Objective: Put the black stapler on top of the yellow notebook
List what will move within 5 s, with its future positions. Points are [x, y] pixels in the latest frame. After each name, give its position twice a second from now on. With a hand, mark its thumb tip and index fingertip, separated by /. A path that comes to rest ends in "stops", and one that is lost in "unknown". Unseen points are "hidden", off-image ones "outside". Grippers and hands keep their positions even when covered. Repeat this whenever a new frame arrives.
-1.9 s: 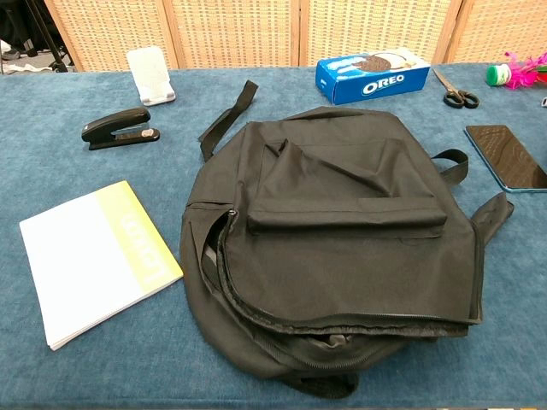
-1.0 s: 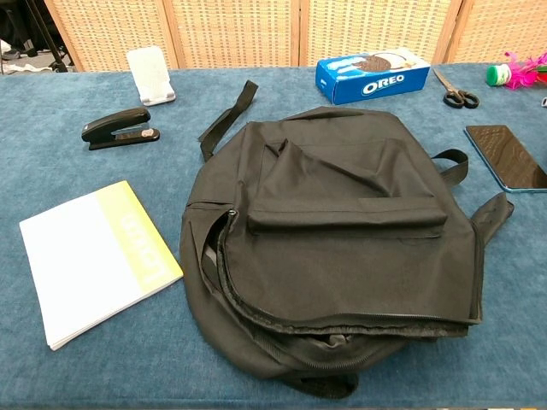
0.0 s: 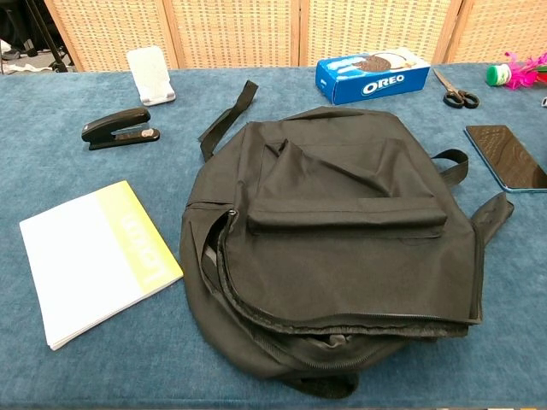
five-fingered robot hand: outside outside [22, 94]/[47, 56] [45, 109]/[64, 74] [71, 121]/[88, 88] [85, 127]/[100, 96] [97, 129]/[110, 98] [105, 135]/[119, 105] [120, 132]/[135, 113] [118, 133]/[129, 117] [121, 131]/[133, 115]

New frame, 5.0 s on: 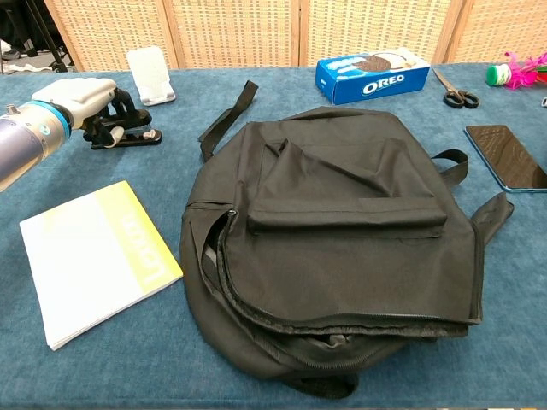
black stapler: [122, 130] [124, 121] [121, 114] [108, 126] [90, 164] [80, 202] [70, 228] [66, 245] [68, 246] [68, 243] [72, 241]
five-fingered robot hand: [121, 131]/[133, 115] [121, 122]/[135, 106] [115, 115]/[133, 100] [97, 127]/[120, 113] [76, 164]/[102, 151] [64, 204]/[91, 192] [53, 230]/[81, 221] [48, 246]/[76, 239] [48, 251]/[79, 237] [41, 255]/[77, 230] [38, 247]/[102, 179]

